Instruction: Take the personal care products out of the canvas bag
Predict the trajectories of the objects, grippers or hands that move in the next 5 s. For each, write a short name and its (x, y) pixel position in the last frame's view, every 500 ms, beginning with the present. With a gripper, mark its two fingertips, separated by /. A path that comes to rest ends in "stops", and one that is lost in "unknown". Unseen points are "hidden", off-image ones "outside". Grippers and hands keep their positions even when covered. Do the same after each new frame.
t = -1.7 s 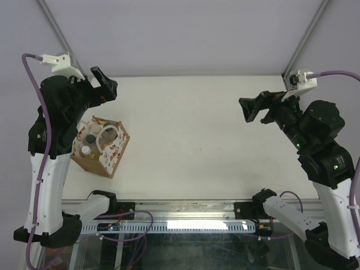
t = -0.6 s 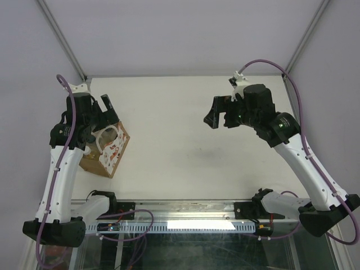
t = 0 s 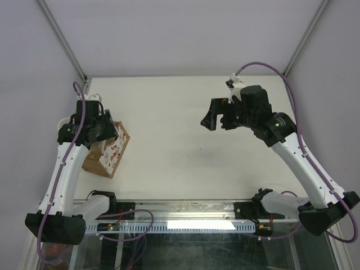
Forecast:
brown canvas bag: (101, 147) (104, 148) (114, 150) (134, 153) (148, 150) (154, 147) stops
clear bottle with yellow label: hidden hidden (110, 147) (130, 149) (144, 148) (151, 146) stops
amber bottle with white cap: (90, 155) (94, 155) (106, 157) (128, 159) (146, 158) (154, 156) stops
robot's left gripper: (108, 135)/(115, 132) (122, 134)/(123, 134) (138, 134)/(139, 134) (170, 135)/(171, 135) (187, 122)/(188, 122) (173, 115)/(191, 111) (121, 111)/(143, 103) (111, 142)/(129, 134) (121, 145)/(128, 142) (126, 144)/(129, 142) (128, 143)/(131, 142)
robot's right gripper: (201, 123)/(220, 120) (201, 123)/(219, 121) (199, 124)/(217, 122) (196, 125)/(214, 124) (198, 126)/(216, 125) (203, 123)/(220, 124) (183, 127)/(200, 125) (151, 129)/(165, 124) (153, 131)/(165, 127) stops

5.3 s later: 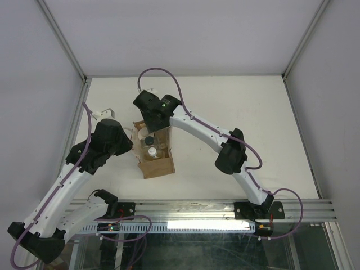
clear bottle with black label: (160, 131) (167, 112) (184, 101) (207, 111) (225, 129) (224, 128) stops
robot's left gripper: (129, 144)/(131, 143) (131, 143)/(133, 142) (134, 142)/(136, 141) (134, 141)/(136, 140) (136, 140)/(138, 139) (136, 140)/(138, 139) (135, 139)/(137, 138) (135, 143)/(137, 142) (134, 146)/(135, 145) stops
robot's right gripper: (154, 129)/(163, 125) (160, 100)/(171, 99) (206, 78)/(213, 84) (218, 90)/(227, 94) (221, 118)/(231, 118) (218, 120)/(228, 119) (215, 112)/(232, 110) (186, 114)/(201, 107) (146, 142)/(157, 131) (144, 143)/(161, 133) (141, 142)/(161, 137)

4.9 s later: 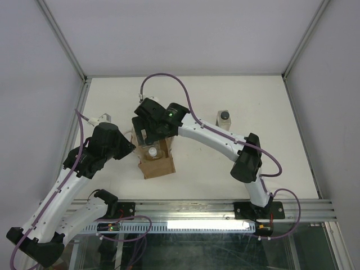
clear bottle with yellow label: (151, 146) (151, 146) (151, 146) (152, 145) (156, 140) (161, 131) (171, 110) (184, 89) (202, 107) (205, 122) (205, 124)
robot's right gripper: (142, 142)/(162, 136) (140, 146)/(160, 141) (143, 147)/(160, 143) (147, 146)/(164, 140) (149, 139)/(164, 132) (150, 129)/(166, 124) (160, 104)/(174, 107) (188, 77)/(197, 85) (200, 98)/(214, 100) (197, 117)/(213, 113) (196, 119)/(211, 115)

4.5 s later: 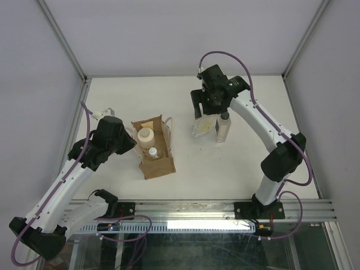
robot's right gripper: (197, 117)/(213, 114) (196, 119)/(211, 115) (197, 122)/(212, 119) (193, 113)/(213, 108) (172, 122)/(188, 109) (149, 157)/(152, 137) (150, 161)/(153, 146) (150, 159)/(154, 148) (149, 159)/(153, 145) (149, 158)/(154, 145) (152, 164)/(155, 151)

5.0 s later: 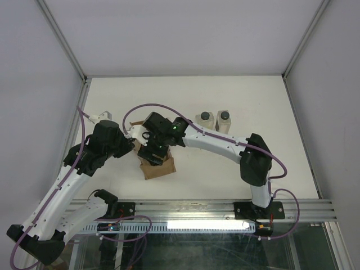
amber bottle with white cap: (154, 156) (155, 155) (156, 155) (156, 149) (160, 127) (200, 99) (223, 102) (232, 115) (237, 124) (234, 127) (234, 128)
robot's right gripper: (152, 164)/(155, 151) (151, 164)/(153, 153) (153, 160)/(156, 151) (152, 148)/(158, 142) (158, 123)/(166, 122) (196, 88)/(206, 89) (243, 90)/(257, 90) (236, 104)/(248, 104) (230, 113)/(241, 113) (229, 119)/(240, 120) (230, 119)/(241, 120)

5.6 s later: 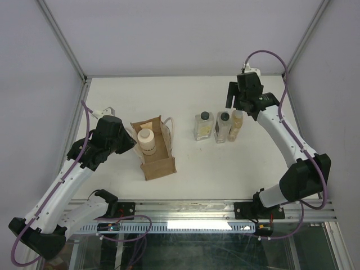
round cream bottle: (147, 142) (147, 142) (147, 142) (147, 142) (147, 142) (147, 142) (147, 141) (146, 139) (145, 130) (166, 116) (187, 102)
robot's left gripper: (134, 142)/(135, 142) (134, 142)/(135, 142) (133, 144)/(134, 143) (134, 143)/(135, 143) (135, 146)/(136, 145) (136, 147)/(137, 147) (135, 149)/(136, 149) (135, 149)/(136, 148) (134, 148)/(135, 148) (132, 147)/(133, 147) (126, 149)/(128, 149)
robot's right gripper: (231, 103)/(248, 105) (175, 107)/(190, 99) (142, 145)/(154, 133) (143, 150)/(156, 139) (142, 149)/(156, 138) (140, 147)/(153, 136) (141, 145)/(152, 136) (140, 141)/(151, 132) (140, 130)/(153, 123) (154, 113)/(169, 104) (181, 102)/(197, 96)

